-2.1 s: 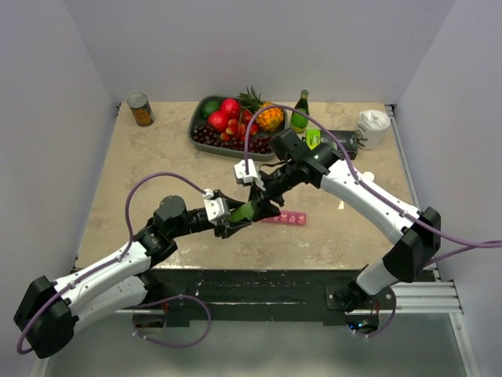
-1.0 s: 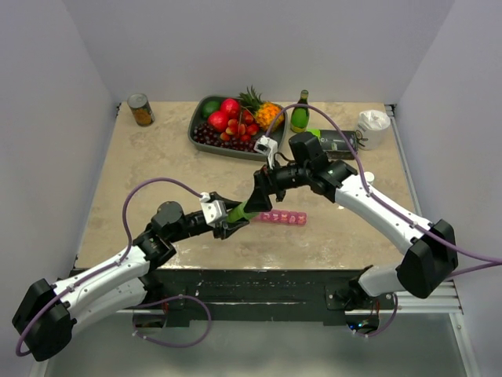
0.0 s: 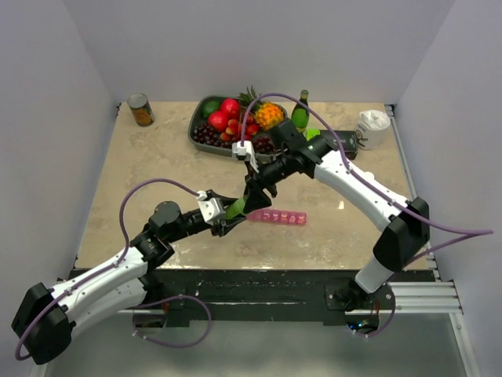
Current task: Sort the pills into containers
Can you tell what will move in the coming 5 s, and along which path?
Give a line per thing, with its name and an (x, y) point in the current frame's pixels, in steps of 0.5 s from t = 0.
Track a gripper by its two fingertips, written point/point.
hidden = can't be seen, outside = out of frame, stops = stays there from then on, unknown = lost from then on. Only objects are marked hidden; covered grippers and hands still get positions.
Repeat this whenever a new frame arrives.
green pill bottle: (235, 209) (238, 213) (238, 217) (239, 222) (234, 216) (227, 206) (224, 203) (230, 210) (237, 223) (235, 225) (233, 226)
green bottle cap: (246, 203) (250, 206) (249, 212) (249, 218) (244, 213) (238, 199) (234, 193) (240, 201) (242, 216) (241, 219) (238, 220)
robot's left gripper: (240, 202)/(246, 217) (243, 204)/(249, 220) (245, 209)/(249, 225) (247, 215)/(248, 231) (239, 205)/(244, 221) (231, 195)/(239, 210) (228, 192)/(237, 206) (232, 199)/(239, 213) (244, 218)/(245, 235) (246, 225)/(244, 243) (241, 212)/(243, 230)
robot's right gripper: (244, 210)/(243, 198) (253, 216)/(244, 201) (253, 220)/(244, 205) (254, 225)/(242, 210) (243, 209)/(241, 177) (228, 195)/(246, 182) (229, 199)/(241, 191) (237, 209)/(237, 196) (248, 229)/(236, 214) (250, 236)/(236, 222) (245, 237)/(229, 211)

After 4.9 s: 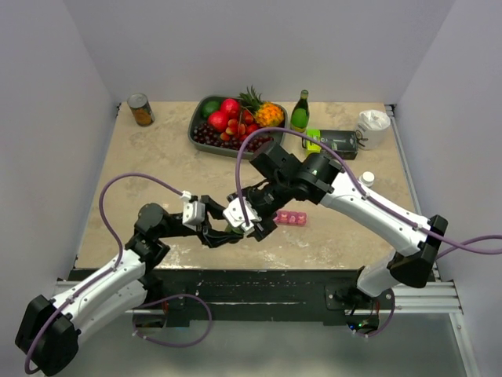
green pill bottle: (234, 227) (233, 216) (236, 210) (237, 210) (235, 208) (235, 208) (238, 212) (240, 218) (237, 219) (235, 216) (233, 197)
green bottle cap: (239, 221) (238, 209) (241, 204) (244, 204) hidden hidden (244, 203) (245, 205) hidden hidden (302, 186)
robot's left gripper: (242, 216)/(243, 234) (236, 203)/(241, 220) (235, 198)/(242, 213) (238, 201)/(246, 215) (237, 197)/(246, 211) (236, 194)/(245, 207) (246, 205)/(252, 221) (241, 208)/(247, 224) (238, 207)/(244, 222) (236, 209)/(243, 223) (229, 190)/(239, 200)
robot's right gripper: (247, 236)/(232, 214) (248, 219)/(239, 186) (241, 199)/(251, 178) (238, 195)/(252, 180) (234, 199)/(250, 185) (235, 203)/(243, 194) (246, 216)/(241, 200) (255, 199)/(253, 183) (294, 189)/(302, 181) (294, 193)/(308, 179) (280, 192)/(283, 167)

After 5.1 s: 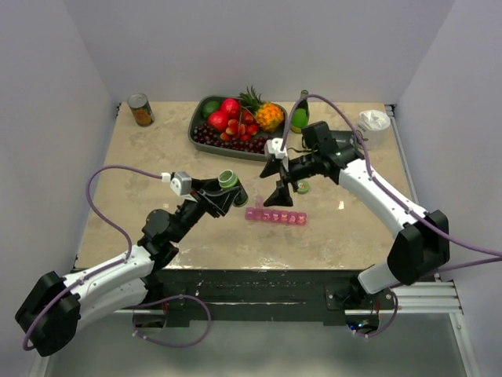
green pill bottle: (233, 188) (237, 178) (236, 173) (235, 173) (241, 172) (313, 84) (352, 41) (315, 101) (283, 177) (276, 204) (275, 210)
robot's left gripper: (229, 178)/(239, 185) (233, 168)/(243, 174) (232, 164)/(242, 169) (232, 164)/(242, 169) (217, 156)/(235, 167) (175, 156)/(202, 167) (182, 165)/(210, 176) (188, 170)/(216, 185) (182, 173)/(210, 185) (178, 183)/(205, 197) (178, 183)/(205, 197)
robot's right gripper: (265, 203)/(261, 176) (239, 193)/(241, 168) (232, 187)/(234, 174) (232, 188)/(233, 176) (236, 191)/(235, 178) (315, 89)/(325, 77) (335, 61)/(348, 42) (315, 105)/(318, 90) (278, 197)/(280, 183) (281, 218)/(282, 205) (279, 223)/(282, 211)

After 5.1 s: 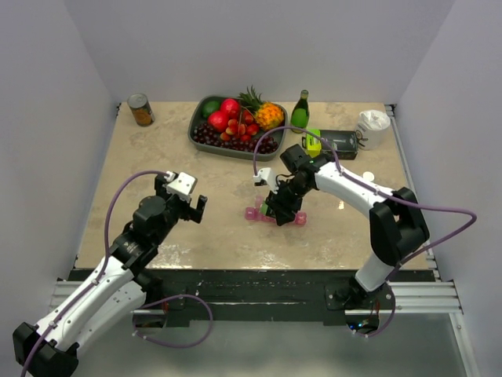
green pill bottle: (275, 210) (275, 214) (274, 216) (274, 218) stops
robot's right gripper: (279, 223)/(282, 212) (277, 226)/(282, 216) (276, 230)/(281, 221) (273, 229)/(279, 220) stops

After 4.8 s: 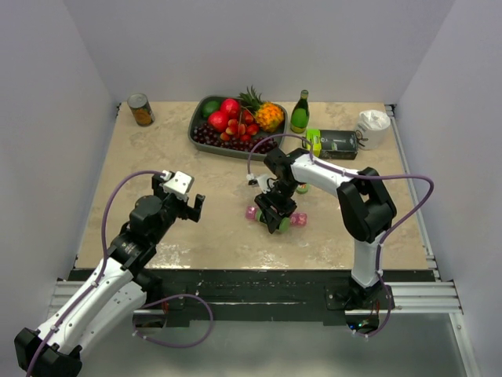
green pill bottle: (274, 221) (274, 220) (274, 220) (275, 218) (275, 217) (275, 217) (275, 217) (268, 205) (262, 186) (273, 177) (291, 188)
robot's left gripper: (176, 182)/(203, 195) (176, 182)/(203, 195) (176, 182)/(203, 195) (176, 182)/(203, 195) (176, 182)/(203, 195) (176, 182)/(203, 195) (176, 182)/(203, 195) (176, 182)/(203, 195) (173, 178)/(201, 192) (194, 184)/(216, 207) (235, 204)/(237, 232)
robot's right gripper: (272, 231)/(280, 225) (271, 231)/(280, 224) (271, 230)/(280, 224) (272, 228)/(281, 222) (271, 227)/(281, 221) (271, 227)/(281, 221) (271, 227)/(281, 221) (270, 222)/(279, 216) (264, 202)/(267, 190) (273, 186)/(273, 166) (283, 197)/(286, 178)

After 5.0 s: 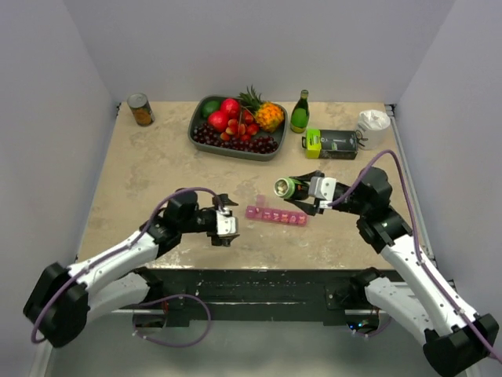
green pill bottle: (292, 188) (305, 191) (311, 179) (319, 165) (343, 124) (348, 112) (309, 168) (280, 206) (273, 211) (269, 216) (269, 217)
pink pill organizer: (276, 216) (276, 216) (276, 216) (277, 216) (272, 212) (268, 210) stops
robot's left gripper: (237, 205)/(239, 234) (255, 202)/(252, 227) (254, 201)/(252, 221) (255, 208)/(254, 221) (248, 211)/(251, 222) (241, 210)/(250, 226) (240, 196)/(255, 218) (192, 179)/(217, 194) (170, 180)/(198, 191) stops
robot's right gripper: (285, 197)/(289, 178) (295, 198)/(302, 181) (298, 186)/(308, 170) (304, 171)/(316, 158) (324, 130)/(340, 122) (328, 111)/(345, 99) (301, 163)/(310, 149) (285, 222)/(287, 208) (278, 224)/(280, 212) (275, 227)/(277, 215) (275, 228)/(278, 216)

